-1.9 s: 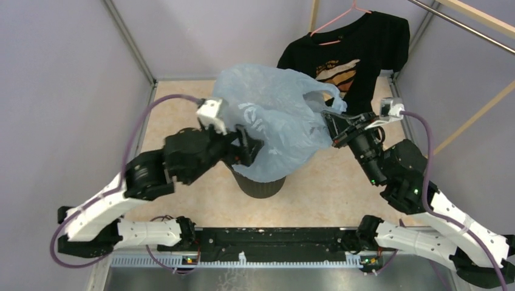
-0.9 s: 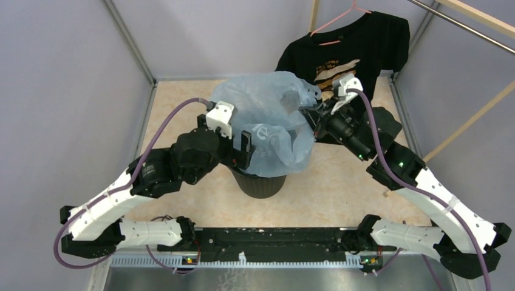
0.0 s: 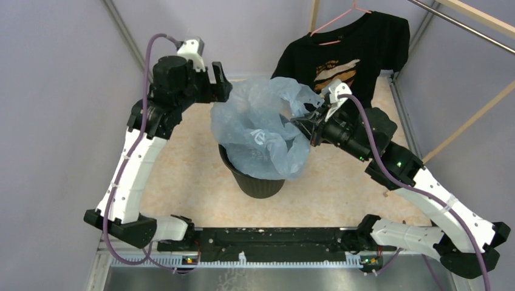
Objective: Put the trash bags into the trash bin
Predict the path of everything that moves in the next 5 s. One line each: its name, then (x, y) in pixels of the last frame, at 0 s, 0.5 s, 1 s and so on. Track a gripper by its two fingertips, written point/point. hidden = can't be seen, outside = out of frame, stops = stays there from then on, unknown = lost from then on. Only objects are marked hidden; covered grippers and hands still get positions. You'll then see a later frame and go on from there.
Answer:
light blue plastic trash bag: (263, 127) (265, 130) (270, 137) (263, 145) (258, 150) (258, 150) (259, 151) (257, 150) stops
robot's left gripper: (207, 86)/(231, 86) (238, 130)/(239, 130) (258, 154)/(263, 155) (229, 141)/(251, 147) (203, 136)/(228, 139) (199, 142)/(224, 143) (218, 140)/(240, 141) (227, 136)/(245, 133) (227, 141)/(242, 135) (238, 136)/(252, 130) (235, 127)/(235, 127)
robot's right gripper: (292, 118)/(292, 118) (289, 118)/(290, 118) (274, 117)/(274, 117) (258, 131)/(258, 131) (243, 149)/(243, 149) (253, 156)/(253, 156) (249, 138)/(250, 137) (240, 140)/(249, 135) (248, 139)/(254, 135) (251, 137)/(252, 136) (269, 124)/(270, 124)

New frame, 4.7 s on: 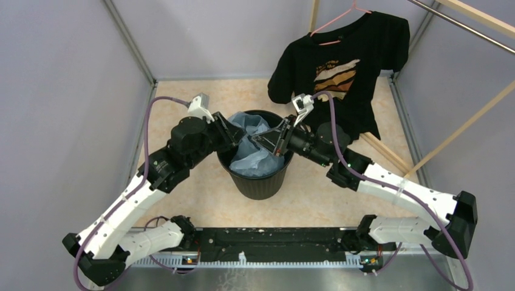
light blue plastic trash bag: (255, 147) (254, 147) (253, 146) (253, 145) (256, 140) (257, 136) (256, 135) (256, 136) (260, 135) stops
robot's left gripper: (239, 132)/(245, 130) (224, 128)/(224, 128) (198, 139)/(198, 139) (204, 148)/(204, 148) (229, 158)/(229, 158) (215, 144)/(215, 144) (212, 136)/(212, 136) (205, 134)/(205, 134) (198, 146)/(198, 146) (196, 145)/(196, 145) (200, 143)/(200, 143)
robot's right gripper: (253, 135)/(254, 135) (276, 127)/(278, 126) (290, 127)/(292, 126) (293, 142)/(297, 141) (285, 120)/(289, 119) (298, 114)/(319, 112) (283, 122)/(297, 125) (295, 121)/(295, 121) (316, 121)/(316, 121) (321, 114)/(321, 114) (309, 117)/(324, 118)

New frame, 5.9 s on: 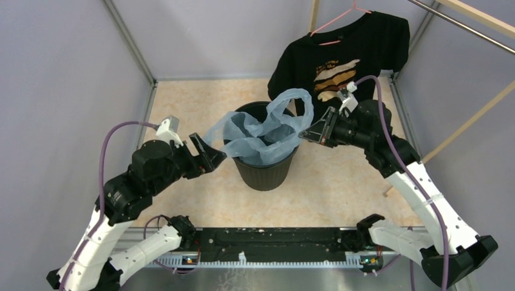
light blue plastic trash bag: (262, 132) (262, 133) (260, 137) (259, 143) (261, 145) (262, 145) (262, 145) (260, 145) (261, 144) (263, 142) (263, 136)
robot's left gripper: (207, 160)/(226, 154) (218, 154)/(218, 153) (208, 169)/(208, 169) (209, 178)/(209, 178) (216, 175)/(219, 174) (193, 179)/(211, 175) (187, 150)/(213, 149) (192, 146)/(207, 145) (197, 141)/(202, 141) (199, 133)/(199, 133) (204, 126)/(204, 126)
robot's right gripper: (299, 134)/(300, 134) (301, 136)/(301, 136) (304, 154)/(304, 154) (309, 163)/(309, 163) (304, 159)/(308, 159) (322, 155)/(343, 145) (317, 138)/(333, 109) (294, 142)/(299, 113) (293, 132)/(295, 124) (304, 111)/(304, 111) (308, 103)/(308, 103)

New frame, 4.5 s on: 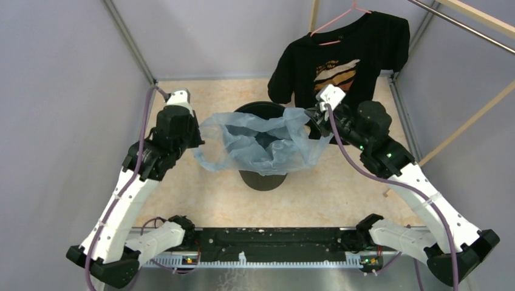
robot's left gripper: (198, 132)/(198, 132) (204, 126)/(204, 126) (206, 122)/(207, 122) (213, 128)/(213, 128) (212, 130)/(213, 130) (207, 147)/(217, 145) (209, 159)/(219, 157) (230, 178)/(232, 178) (231, 187)/(236, 184) (204, 177)/(218, 164) (235, 114)/(251, 112)
robot's right gripper: (305, 110)/(305, 110) (308, 103)/(308, 103) (301, 100)/(301, 100) (298, 109)/(299, 109) (299, 126)/(299, 126) (308, 117)/(327, 115) (309, 136)/(325, 137) (300, 156)/(304, 157) (297, 159)/(302, 161) (309, 148)/(329, 149) (309, 155)/(329, 155)

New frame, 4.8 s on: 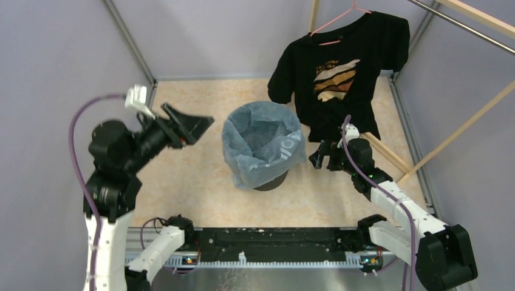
light blue plastic trash bag: (262, 143) (263, 144) (263, 144) (264, 144) (263, 143) (263, 143) (264, 142) (263, 141) (264, 139) (263, 138) (232, 154)
black ribbed trash bin: (262, 145) (262, 145) (262, 145) (262, 145) (262, 145) (262, 145) (262, 145) (261, 144) (262, 143) (262, 142) (234, 156)
robot's left gripper: (198, 120)/(213, 117) (274, 125)/(287, 127) (262, 144)/(276, 147) (265, 138)/(286, 144) (258, 122)/(275, 125) (251, 136)/(272, 140) (252, 154)/(269, 157) (250, 163)/(265, 166) (252, 148)/(274, 151) (242, 136)/(263, 143) (216, 122)/(235, 133)
robot's right gripper: (310, 157)/(330, 156) (311, 159)/(330, 158) (312, 159)/(331, 158) (313, 160)/(332, 160) (312, 162)/(331, 161) (312, 162)/(331, 161) (312, 164)/(330, 163) (312, 164)/(330, 163) (307, 158)/(326, 159) (290, 145)/(306, 150) (261, 148)/(275, 151)

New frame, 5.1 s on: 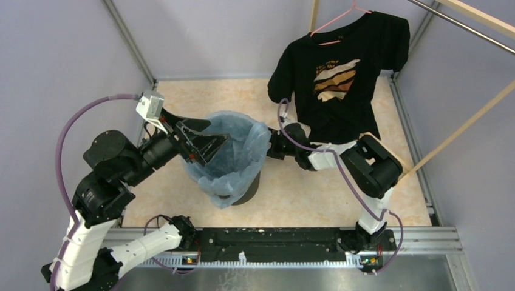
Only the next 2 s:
light blue plastic trash bag: (226, 157) (202, 166) (202, 167) (174, 167) (167, 167)
black ribbed trash bin: (229, 158) (205, 168) (204, 168) (177, 167) (171, 167)
robot's right gripper: (248, 150)/(263, 153) (250, 147)/(264, 152) (246, 182)/(258, 182) (210, 173)/(223, 172) (270, 154)/(288, 147)

